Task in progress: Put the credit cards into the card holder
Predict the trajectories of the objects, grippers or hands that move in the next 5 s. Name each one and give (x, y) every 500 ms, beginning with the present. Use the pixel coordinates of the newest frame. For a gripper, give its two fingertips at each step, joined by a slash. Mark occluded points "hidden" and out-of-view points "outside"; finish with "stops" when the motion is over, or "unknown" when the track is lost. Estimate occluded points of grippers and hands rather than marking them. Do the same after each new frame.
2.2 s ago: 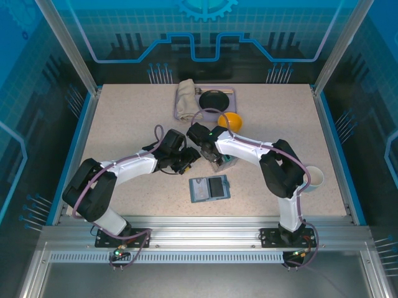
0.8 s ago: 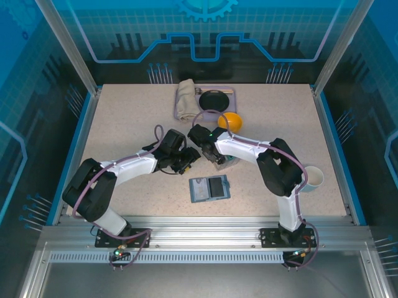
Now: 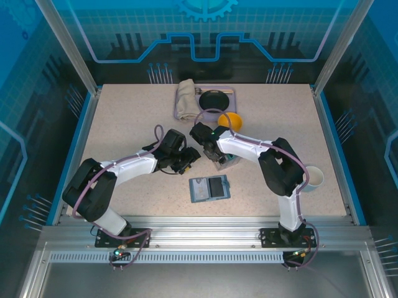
clear plastic card box: (224, 155) (226, 154) (228, 152) (229, 152) (227, 153) (226, 154) (226, 154) (226, 153) (229, 152) (231, 150) (233, 149)
robot's right gripper: (219, 153)/(225, 149) (222, 151)/(225, 148) (226, 149)/(229, 147) (224, 150)/(224, 150) (218, 153)/(220, 152) (221, 152)/(226, 148) (219, 154)/(226, 149) (223, 151)/(228, 146) (226, 149)/(231, 145) stops

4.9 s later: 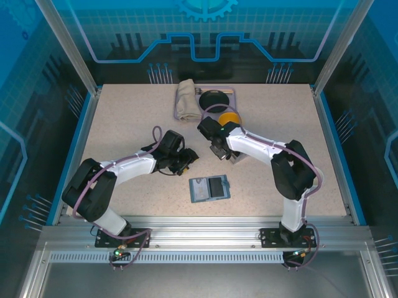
black credit card: hidden (227, 155) (219, 148) (212, 138) (212, 138) (213, 138) (213, 138) (218, 154) (224, 170) (227, 183) (224, 181)
robot's left gripper: (188, 168)/(196, 160) (187, 167)/(195, 159) (190, 159)/(198, 150) (205, 143)/(210, 137) (209, 137)/(209, 137) (210, 136)/(210, 136) (206, 144)/(210, 138) (184, 177)/(195, 169) (184, 186)/(195, 181) (186, 188)/(195, 184) (188, 190)/(194, 188)
robot's right gripper: (228, 147)/(228, 147) (225, 148)/(225, 148) (226, 139)/(226, 139) (217, 135)/(217, 135) (218, 134)/(219, 134) (218, 133)/(219, 134) (219, 135)/(219, 135) (219, 172)/(219, 172) (229, 182)/(229, 182) stops

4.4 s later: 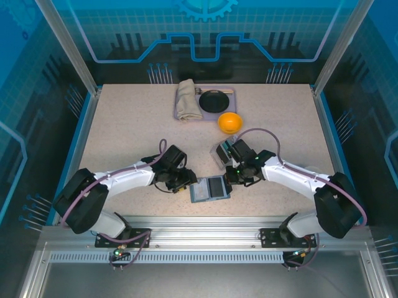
black credit card: (228, 183) (225, 181) (222, 180) (217, 181) (213, 185) (214, 185) (212, 185) (208, 186) (204, 187) stops
robot's right gripper: (230, 180)/(230, 180) (228, 181)/(228, 181) (227, 180)/(227, 180) (218, 179)/(218, 179) (216, 180)/(216, 180) (219, 183)/(219, 183) (217, 183)/(217, 183) (214, 185)/(214, 185) (209, 185)/(209, 185) (204, 184)/(206, 185) (215, 175)/(218, 175)

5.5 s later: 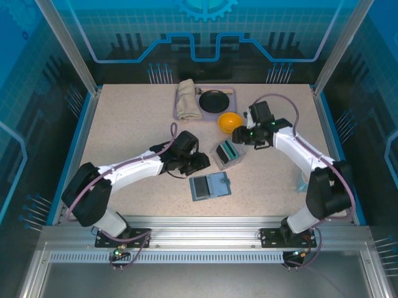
white patterned credit card: (234, 148) (230, 151) (228, 153) (228, 153) (228, 153) (228, 153) (228, 153) (228, 151) (230, 143) (228, 134) (224, 135)
robot's left gripper: (199, 169)/(207, 165) (203, 160)/(212, 156) (203, 160)/(212, 156) (205, 162)/(212, 158) (206, 161)/(211, 158) (206, 161)/(212, 158) (206, 161)/(212, 158) (206, 161)/(212, 158) (205, 162)/(211, 159) (202, 155)/(212, 149) (213, 145)/(219, 137)
robot's right gripper: (235, 139)/(246, 140) (226, 144)/(236, 146) (228, 147)/(239, 148) (229, 150)/(240, 146) (231, 149)/(240, 145) (231, 148)/(238, 144) (233, 146)/(236, 144) (233, 145)/(237, 142) (232, 142)/(233, 141) (232, 139)/(233, 139) (226, 132)/(226, 132)

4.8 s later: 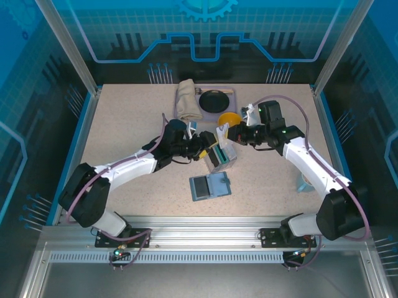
white patterned credit card: (223, 135) (225, 134) (223, 133) (218, 142) (211, 158) (204, 174) (203, 181) (208, 183) (210, 185) stops
robot's left gripper: (209, 150)/(217, 142) (213, 144)/(218, 136) (214, 142)/(218, 135) (218, 138)/(219, 135) (213, 144)/(213, 144) (199, 183)/(199, 183) (202, 182)/(202, 182) (205, 185)/(205, 185) (205, 186)/(205, 186) (209, 188)/(209, 188) (209, 186)/(209, 186)
robot's right gripper: (226, 135)/(226, 136) (226, 131)/(226, 131) (226, 134)/(226, 134) (223, 133)/(223, 134) (225, 141)/(231, 145) (220, 180)/(233, 179) (220, 183)/(233, 181) (224, 181)/(231, 180) stops

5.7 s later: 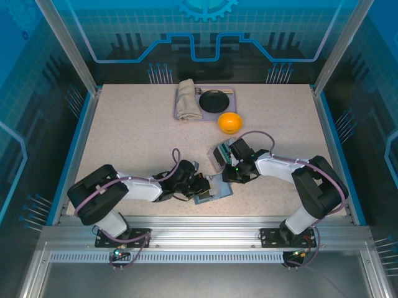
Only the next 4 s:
clear plastic card box: (225, 155) (225, 155) (227, 153) (229, 152) (231, 152) stops
white patterned credit card: (211, 186) (217, 188) (215, 188) (214, 187) (214, 187) (219, 187) (218, 188) (220, 188) (221, 189)
robot's left gripper: (210, 188)/(210, 188) (215, 190)/(215, 190) (214, 188)/(214, 188) (213, 189)/(213, 189) (212, 189)/(212, 189) (217, 188)/(218, 187) (213, 189)/(216, 187) (215, 190)/(218, 188) (219, 193)/(225, 189)
robot's right gripper: (225, 180)/(229, 180) (224, 179)/(227, 179) (225, 179)/(226, 179) (226, 178)/(227, 178) (226, 178)/(227, 179) (227, 179)/(230, 180) (228, 180)/(236, 181) (229, 183)/(235, 184) (232, 183)/(233, 183)

